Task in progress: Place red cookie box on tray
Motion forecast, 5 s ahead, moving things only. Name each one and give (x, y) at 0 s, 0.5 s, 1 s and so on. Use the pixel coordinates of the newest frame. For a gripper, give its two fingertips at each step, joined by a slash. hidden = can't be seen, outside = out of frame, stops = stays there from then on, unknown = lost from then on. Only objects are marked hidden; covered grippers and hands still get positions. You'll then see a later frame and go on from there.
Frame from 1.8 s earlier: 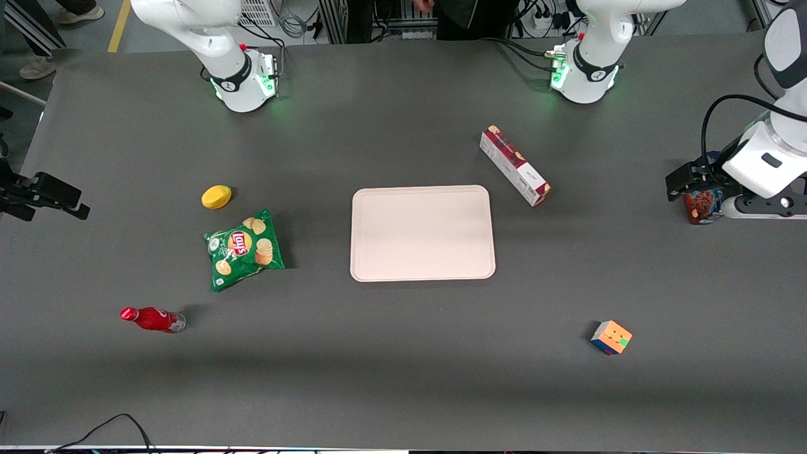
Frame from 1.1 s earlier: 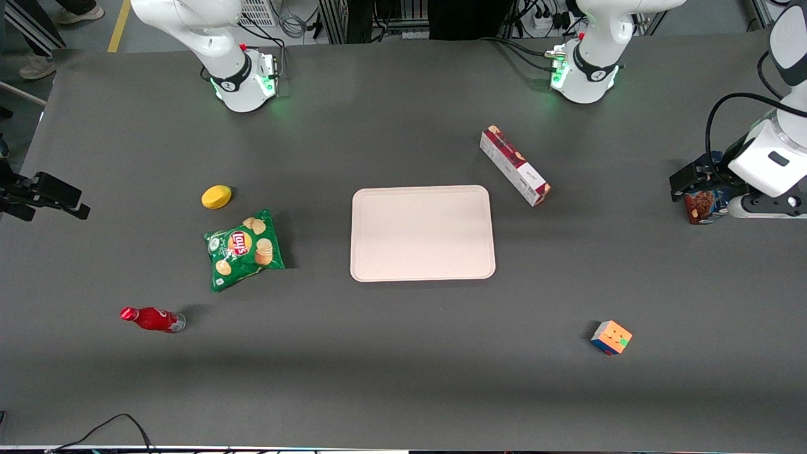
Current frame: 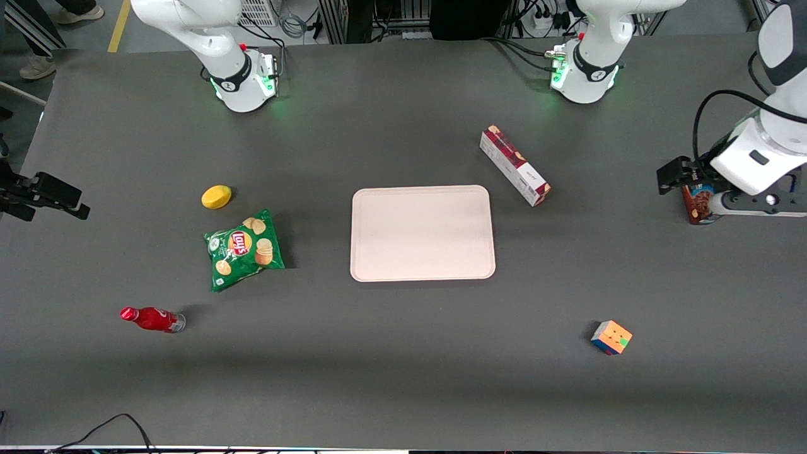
gripper: (663, 190)/(714, 191) (611, 184)/(656, 176) (570, 176)/(605, 157) (541, 164)/(571, 144) (522, 167)/(548, 148) (510, 175)/(535, 157) (506, 175)/(530, 158) (503, 171)/(528, 154) (500, 174)/(524, 157) (503, 171)/(519, 160) (508, 170)/(514, 166)

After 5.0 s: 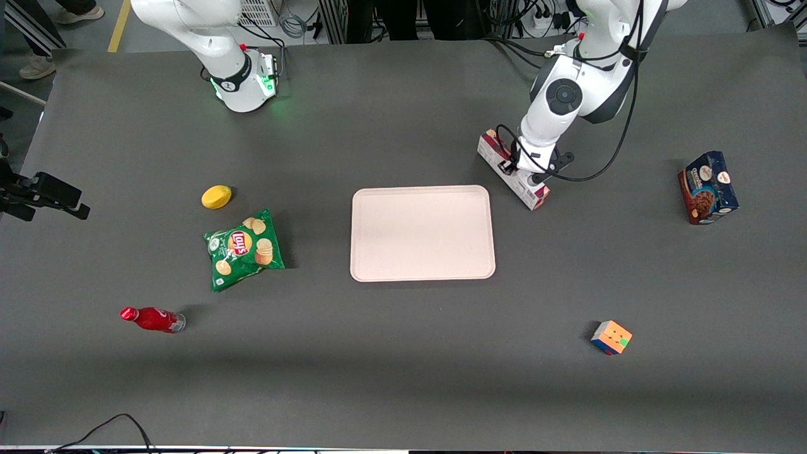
red cookie box: (513, 169) (546, 161) (572, 154) (558, 158) (513, 178) (489, 201) (477, 215) (477, 222) stops
gripper: (508, 171)/(514, 166) (534, 170)/(542, 165) (568, 154)/(578, 150) (555, 156)/(567, 157) (503, 176)/(513, 177) (479, 202)/(489, 202) (470, 212)/(479, 212) (469, 221)/(477, 221) (467, 224)/(478, 224) (457, 224)/(490, 223) (459, 227)/(492, 226)

